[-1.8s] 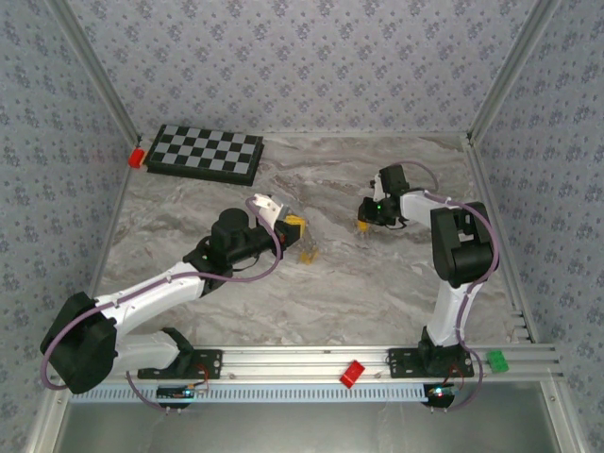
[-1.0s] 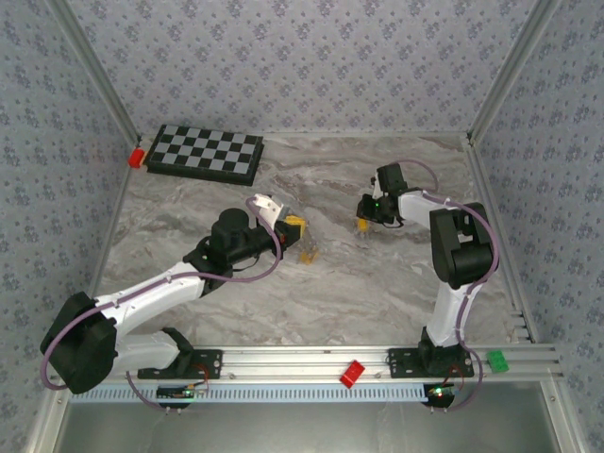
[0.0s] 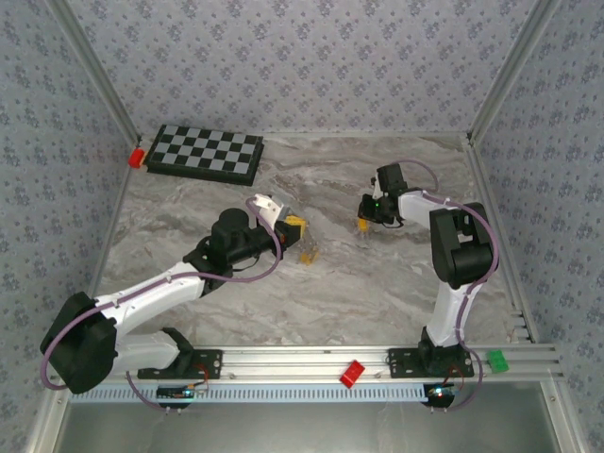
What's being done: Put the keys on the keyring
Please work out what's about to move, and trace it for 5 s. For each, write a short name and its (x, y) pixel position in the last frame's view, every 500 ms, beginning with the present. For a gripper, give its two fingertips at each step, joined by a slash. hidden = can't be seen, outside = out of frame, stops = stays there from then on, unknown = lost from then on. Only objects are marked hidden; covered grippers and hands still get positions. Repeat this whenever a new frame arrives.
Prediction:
keyring with yellow-tagged keys: (308, 247) (308, 247) (308, 247) (308, 246) (325, 242) (328, 236) (322, 239) stops
key with yellow tag: (362, 227) (360, 217) (358, 206) (356, 195) (352, 207) (341, 219) (334, 228) (335, 229) (334, 228) stops
robot's left gripper: (304, 222)/(304, 222) (304, 222)/(304, 222) (304, 222)/(304, 222) (304, 221)/(304, 221) (322, 211)/(322, 211) (328, 217)/(328, 217) (322, 216)/(322, 216) (319, 218)/(319, 218) stops
robot's right gripper: (362, 214)/(365, 215) (363, 215)/(363, 215) (367, 202)/(367, 202) (361, 188)/(361, 188) (353, 192)/(353, 192) (341, 211)/(341, 211) (336, 219)/(336, 219) (337, 221)/(337, 221) (335, 220)/(335, 220) (332, 222)/(332, 222) (331, 223)/(331, 223)

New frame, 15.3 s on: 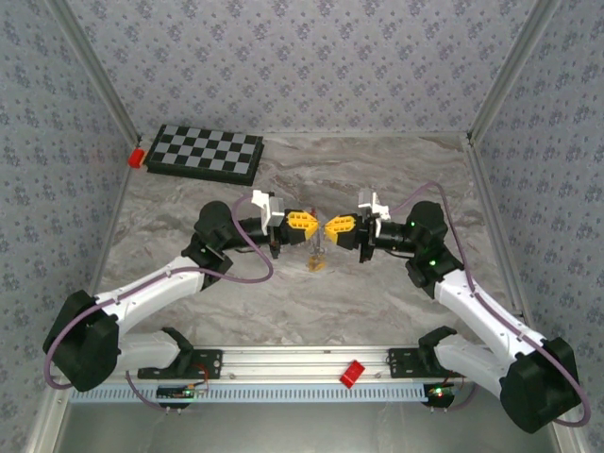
keyring with yellow-tagged keys: (317, 243) (318, 242) (319, 243) (319, 243) (316, 235) (315, 228) (322, 226) (328, 227) (329, 228) (328, 228) (327, 224)
key with yellow tag: (325, 231) (327, 230) (327, 229) (327, 228) (324, 226) (322, 219) (327, 213) (332, 210) stops
robot's left gripper: (317, 222)/(317, 222) (318, 224)/(318, 224) (319, 225)/(319, 225) (318, 221)/(318, 221) (315, 211)/(315, 211) (315, 206)/(315, 206) (318, 199)/(318, 199) (326, 195)/(326, 195) (325, 194)/(325, 194) (327, 199)/(327, 199) (328, 201)/(328, 201)
robot's right gripper: (325, 229)/(325, 229) (327, 228)/(327, 228) (327, 227)/(327, 227) (326, 226)/(326, 226) (321, 242)/(325, 227) (330, 232)/(337, 218) (341, 221)/(350, 210) (352, 212)/(361, 203) (346, 210)/(351, 201) (339, 213)/(344, 203) (336, 212)/(338, 208)

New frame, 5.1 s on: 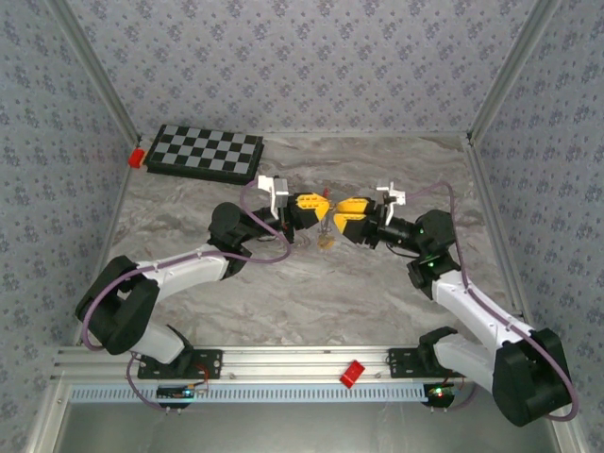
key with yellow tag: (335, 213) (336, 216) (335, 217) (331, 218) (331, 220) (334, 218) (334, 217) (333, 217) (331, 220) (328, 224) (326, 225)
robot's right gripper: (335, 216)/(338, 207) (336, 221)/(339, 209) (335, 218)/(335, 217) (326, 227)/(327, 222) (339, 227)/(342, 215) (338, 211)/(340, 205) (335, 207)/(336, 203) (335, 206)/(337, 200) (333, 208)/(335, 202) (330, 209)/(330, 209) (329, 210)/(329, 210)

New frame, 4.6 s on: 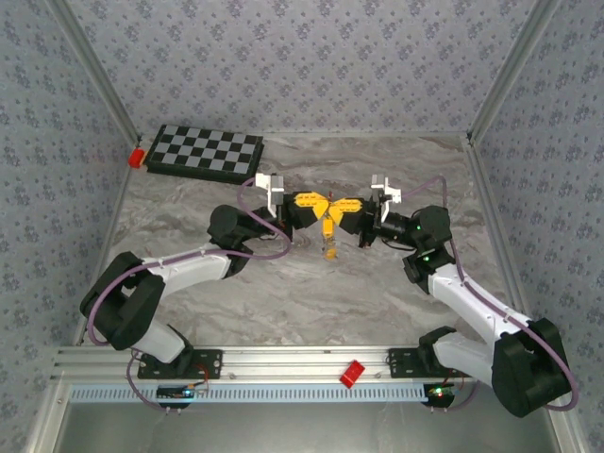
keyring with yellow-tagged keys: (329, 230) (328, 231) (323, 231) (317, 241) (315, 247) (313, 250) (314, 249) (316, 232) (315, 221) stops
key with yellow tag: (327, 225) (326, 225) (323, 227) (318, 238) (315, 247) (314, 249) (315, 245) (315, 225) (317, 212) stops
robot's left gripper: (327, 200)/(327, 200) (321, 193)/(322, 197) (305, 195)/(309, 203) (308, 214)/(310, 222) (310, 221)/(312, 230) (313, 228)/(314, 232) (314, 228)/(314, 228) (313, 210)/(313, 210) (314, 193)/(314, 193) stops
robot's right gripper: (330, 209)/(330, 209) (329, 210)/(329, 210) (325, 210)/(325, 210) (320, 227)/(320, 227) (316, 234)/(316, 234) (315, 236)/(315, 236) (316, 235)/(318, 229) (328, 222)/(333, 213) (328, 211)/(331, 205) (319, 209)/(322, 205) (327, 209)/(331, 203)

